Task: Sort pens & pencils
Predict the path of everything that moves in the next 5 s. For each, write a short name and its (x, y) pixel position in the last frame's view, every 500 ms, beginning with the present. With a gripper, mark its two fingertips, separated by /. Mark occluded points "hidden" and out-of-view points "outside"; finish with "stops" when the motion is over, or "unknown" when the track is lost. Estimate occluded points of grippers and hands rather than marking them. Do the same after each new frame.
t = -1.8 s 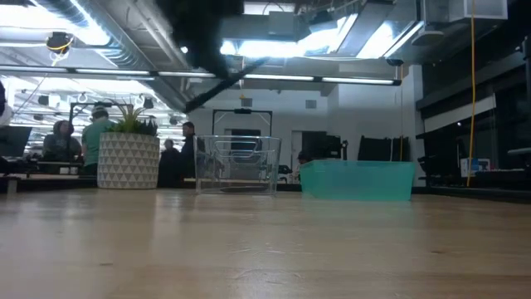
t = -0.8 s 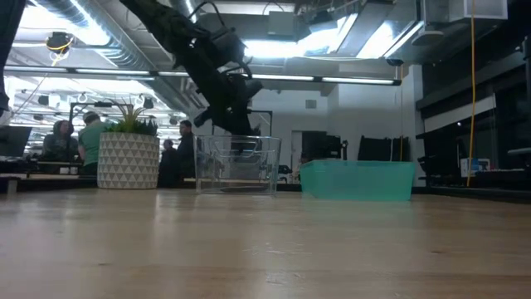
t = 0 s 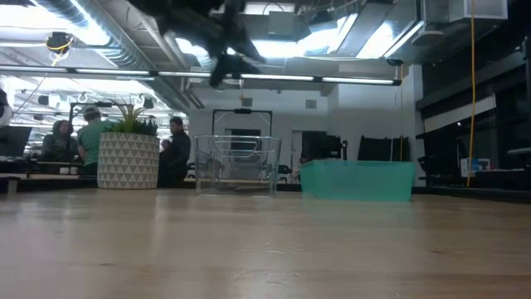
black click pen: hidden hidden hidden hidden hidden hidden hidden (7, 211) (56, 188) (160, 111) (216, 105)
robot's left gripper: (263, 73)/(266, 63) (201, 49)/(203, 36) (135, 60)/(129, 48) (53, 109)/(32, 100) outside outside outside outside (57, 206)/(56, 207) (172, 111)/(173, 110) (261, 82)/(262, 81)

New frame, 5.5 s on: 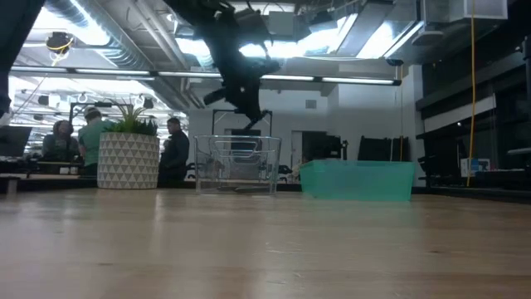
black click pen: (256, 120) (249, 189) stops
robot's left gripper: (257, 119)/(259, 119) (250, 123)/(258, 120) (237, 117)/(245, 112) (212, 99)/(217, 97) (183, 42)/(183, 32) (153, 7)/outside (145, 23)/(138, 9) (135, 25)/(127, 11) (135, 44)/(126, 30) stops
robot's right gripper: outside outside outside outside outside (413, 43)/(415, 55) outside outside (436, 8)/(420, 24) (451, 35)/(434, 48) (450, 58)/(434, 68)

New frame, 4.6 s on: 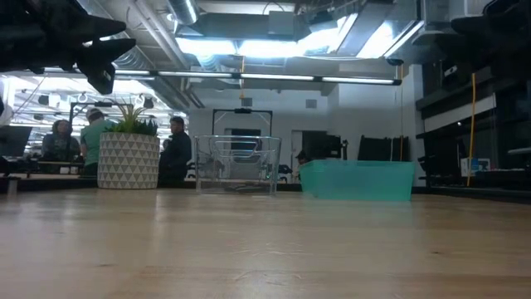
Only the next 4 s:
robot's right gripper: (453, 28)/(436, 41) (454, 57)/(438, 68) stops

